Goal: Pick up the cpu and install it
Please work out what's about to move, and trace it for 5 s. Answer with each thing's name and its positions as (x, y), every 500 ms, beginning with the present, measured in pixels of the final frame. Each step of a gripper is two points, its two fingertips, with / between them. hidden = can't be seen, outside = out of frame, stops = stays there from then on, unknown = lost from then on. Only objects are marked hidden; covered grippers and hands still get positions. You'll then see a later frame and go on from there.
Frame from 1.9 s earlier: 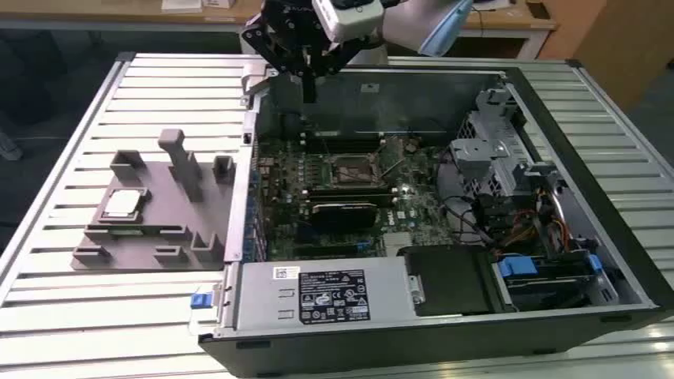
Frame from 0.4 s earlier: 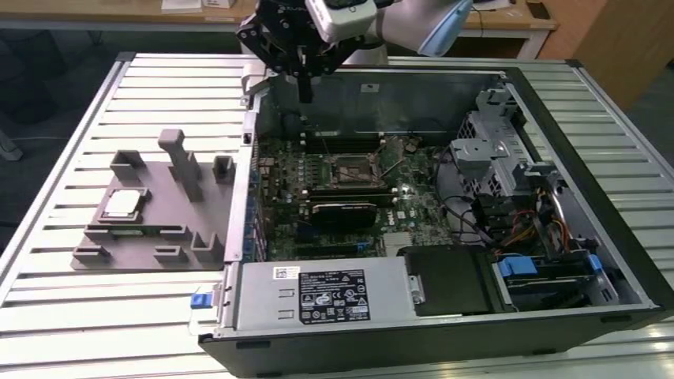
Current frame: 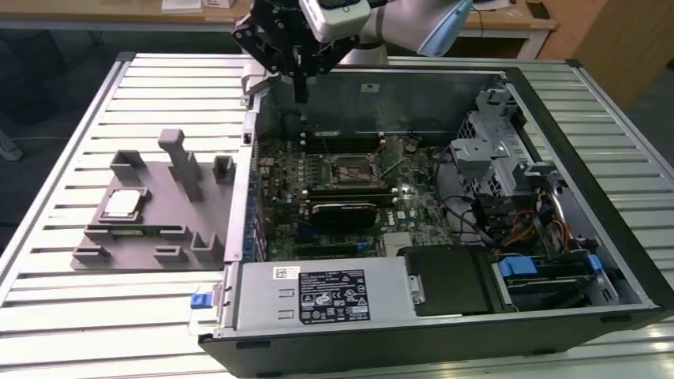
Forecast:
gripper: (304, 109)/(303, 109) (299, 109)/(299, 109) (294, 109)/(293, 109) (288, 109)/(287, 109) (283, 109)/(283, 109) (278, 109)/(278, 109) (272, 109)/(271, 109) (264, 109)/(264, 109) (258, 109)/(257, 109) (252, 109)/(251, 109) (246, 109)/(245, 109)

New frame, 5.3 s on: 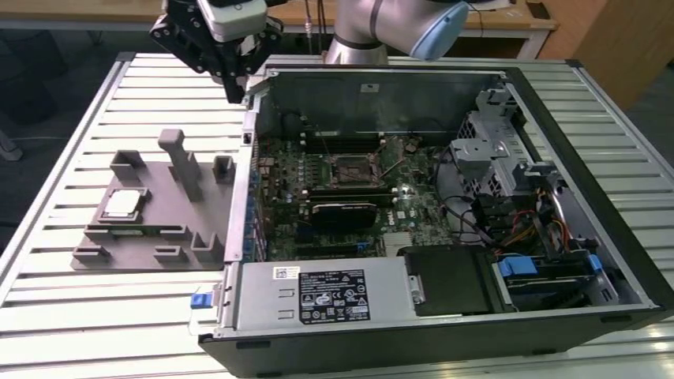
gripper: (242, 109)/(241, 109) (234, 109)/(234, 109) (227, 110)/(227, 110) (221, 112)/(220, 112) (214, 114)/(213, 114) (206, 116)/(206, 116) (200, 117)/(199, 117) (193, 118)/(193, 118) (186, 118)/(186, 118) (180, 120)/(180, 120) (174, 121)/(174, 121)

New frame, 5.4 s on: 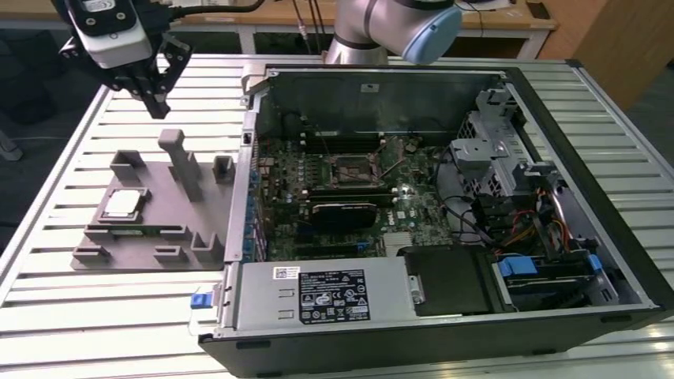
gripper: (169, 123)/(168, 123) (162, 125)/(162, 125) (157, 127)/(156, 127) (151, 129)/(150, 129) (145, 130)/(144, 130) (139, 132)/(138, 132) (133, 135)/(132, 135) (129, 139)/(128, 139) (128, 144)/(128, 144) (129, 148)/(128, 148) (129, 152)/(129, 152)

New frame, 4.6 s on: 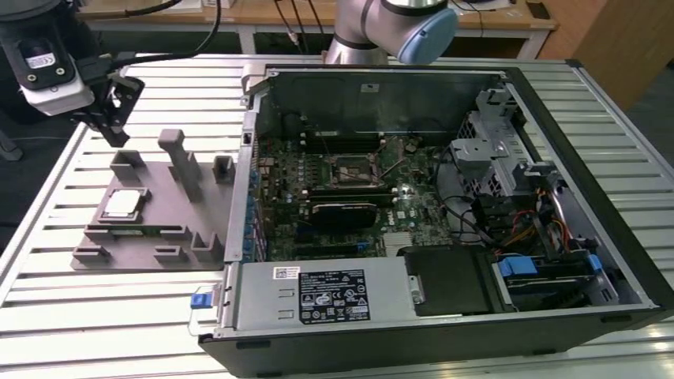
gripper: (129, 149)/(129, 149) (129, 153)/(129, 153) (129, 156)/(128, 156) (129, 157)/(128, 157) (129, 158)/(128, 157) (129, 158)/(128, 158) (130, 161)/(129, 161) (132, 165)/(131, 165) (134, 170)/(133, 170) (134, 173)/(133, 173) (132, 175)/(132, 175)

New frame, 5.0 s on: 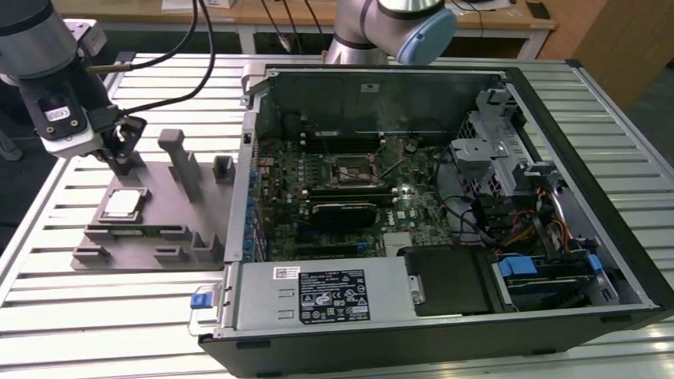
gripper: (132, 175)/(132, 175) (131, 178)/(130, 178) (130, 181)/(130, 181) (130, 184)/(130, 184) (130, 187)/(130, 187) (129, 190)/(129, 190) (128, 194)/(127, 194) (128, 198)/(128, 198) (128, 201)/(128, 201) stops

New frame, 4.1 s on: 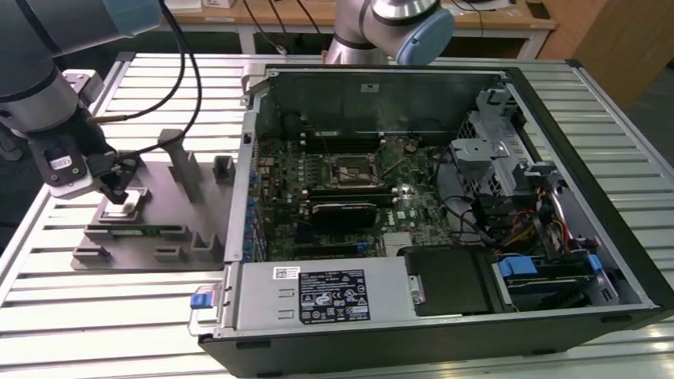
gripper: (128, 202)/(128, 202) (128, 203)/(127, 203) (128, 204)/(127, 204) (132, 204)/(124, 204) (138, 204)/(117, 203) (143, 203)/(111, 202) (145, 205)/(111, 204) stops

